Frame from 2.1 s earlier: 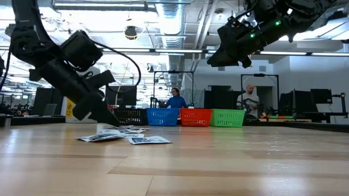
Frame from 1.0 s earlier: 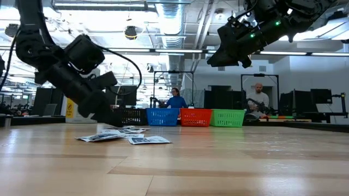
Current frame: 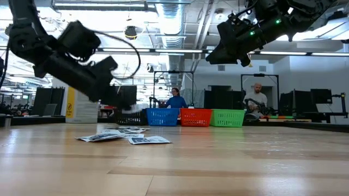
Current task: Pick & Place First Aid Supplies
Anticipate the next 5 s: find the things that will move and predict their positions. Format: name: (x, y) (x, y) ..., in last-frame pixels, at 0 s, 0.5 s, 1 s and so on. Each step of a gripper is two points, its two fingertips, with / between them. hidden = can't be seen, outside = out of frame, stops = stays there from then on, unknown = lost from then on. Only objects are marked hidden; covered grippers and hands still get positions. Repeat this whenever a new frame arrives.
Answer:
small white printed packet: (132, 109) (141, 85) (148, 73) (147, 73) (149, 71) (151, 69) (150, 69) (149, 70) (150, 71) (156, 76) (181, 92)
robot's left gripper: (130, 109)/(130, 109) (140, 84)/(140, 84) (147, 72)/(147, 72) (146, 73)/(146, 73) (147, 70)/(147, 70) (150, 66)/(150, 66) (149, 66)/(150, 66) (148, 68)/(149, 68) (149, 68)/(149, 68) (145, 69)/(147, 71) (133, 84)/(136, 87)
robot's right gripper: (207, 60)/(210, 63) (192, 56)/(195, 61) (163, 62)/(164, 68) (153, 62)/(155, 68) (154, 66)/(156, 72) (157, 73)/(157, 74) (153, 70)/(153, 70) (153, 68)/(154, 70) (154, 70)/(154, 70) (157, 76)/(157, 76) (182, 87)/(182, 87)

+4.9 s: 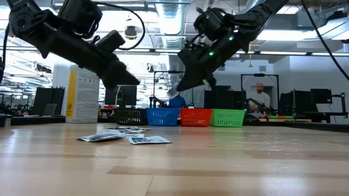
small white printed packet: (173, 92) (209, 91) (221, 106) hidden hidden hidden hidden hidden hidden hidden hidden
robot's left gripper: (136, 79)/(139, 83) (127, 98)/(129, 100) (128, 99)/(130, 100) (128, 99)/(130, 100) (125, 105)/(126, 106) (115, 117)/(111, 121) (116, 115)/(111, 121) (121, 113)/(116, 118) (123, 129)/(119, 134) (118, 132)/(116, 135) (117, 135)/(117, 135)
robot's right gripper: (176, 90)/(176, 90) (212, 90)/(212, 90) (224, 106)/(224, 106) (223, 106)/(224, 107) (220, 99)/(224, 100) (213, 78)/(217, 79) (213, 74)/(217, 75) stops

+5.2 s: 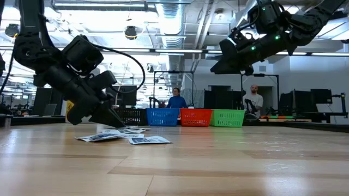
white first aid sachet: (123, 127) (133, 94) (145, 65) (157, 36) (177, 31) (189, 35) (189, 41) (191, 35) (193, 31) (195, 42) (206, 62)
robot's left gripper: (122, 128)/(122, 128) (133, 93)/(133, 93) (139, 56)/(139, 56) (150, 28)/(150, 27) (175, 36)/(175, 36) (184, 30)/(184, 29) (183, 40)/(183, 40) (187, 28)/(187, 27) (188, 26)/(188, 26) (189, 30)/(189, 29) (157, 45)/(157, 42)
robot's right gripper: (211, 71)/(214, 73) (203, 57)/(205, 60) (201, 43)/(201, 43) (201, 28)/(199, 28) (201, 24)/(199, 24) (202, 29)/(200, 29) (204, 25)/(201, 25) (203, 29)/(200, 28) (201, 33)/(201, 33) (201, 38)/(201, 38) (213, 64)/(213, 64)

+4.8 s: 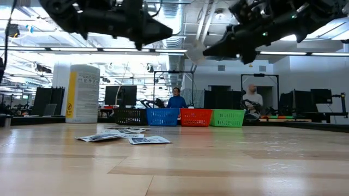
white first aid sachet: (197, 52) (219, 77) (228, 88) (206, 71) (205, 46) (209, 35) (208, 33) (202, 52) (210, 74) (221, 83) (229, 87)
robot's left gripper: (172, 35)/(173, 32) (142, 67)/(142, 64) (133, 80)/(133, 77) (133, 80)/(132, 76) (134, 79)/(133, 78) (136, 74)/(137, 73) (140, 56)/(141, 56) (139, 53)/(140, 54) (135, 56)/(136, 57) (136, 55)/(136, 57) (141, 61)/(142, 62)
robot's right gripper: (203, 53)/(203, 53) (225, 78)/(225, 78) (230, 86)/(230, 86) (212, 75)/(212, 75) (213, 48)/(213, 48) (217, 37)/(217, 37) (219, 31)/(219, 31) (211, 55)/(211, 55) (211, 73)/(211, 73) (225, 83)/(225, 83) (232, 86)/(232, 85)

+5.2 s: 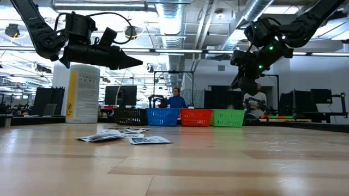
white first aid sachet: (130, 131) (130, 131) (130, 130) (131, 130) (131, 129) (131, 129) (129, 130) (141, 93) (156, 46) (157, 43) (158, 40)
robot's left gripper: (141, 63)/(142, 63) (138, 83)/(138, 82) (124, 105)/(123, 103) (111, 105)/(110, 105) (123, 125)/(122, 129) (122, 136)/(123, 138) (123, 135)/(123, 135) (134, 94)/(134, 94) (151, 43)/(151, 43) (153, 34)/(153, 34) (153, 34)/(153, 34)
robot's right gripper: (231, 88)/(232, 85) (225, 91)/(225, 87) (213, 79)/(213, 77) (220, 59)/(215, 60) (232, 50)/(225, 51) (233, 49)/(226, 51) (231, 45)/(224, 47) (227, 48)/(220, 49) (200, 53)/(195, 49) (170, 46)/(168, 42) (171, 47)/(170, 42)

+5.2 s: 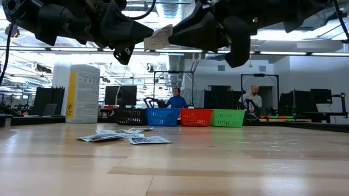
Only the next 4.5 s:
white first aid sachet: (159, 39) (159, 40) (187, 77) hidden hidden hidden hidden hidden hidden hidden
robot's left gripper: (153, 34)/(153, 34) (153, 35)/(153, 34) (157, 47)/(157, 42) (148, 55)/(147, 49) (145, 58)/(144, 52) (142, 68)/(141, 62) (124, 94)/(123, 90) stops
robot's right gripper: (170, 40)/(169, 35) (167, 30)/(167, 30) (185, 68)/(185, 68) (213, 90)/(213, 90) (220, 93)/(221, 92) (216, 95)/(220, 89) (189, 93)/(187, 89) (189, 68)/(182, 69) (165, 90)/(154, 89) (151, 145)/(141, 137)

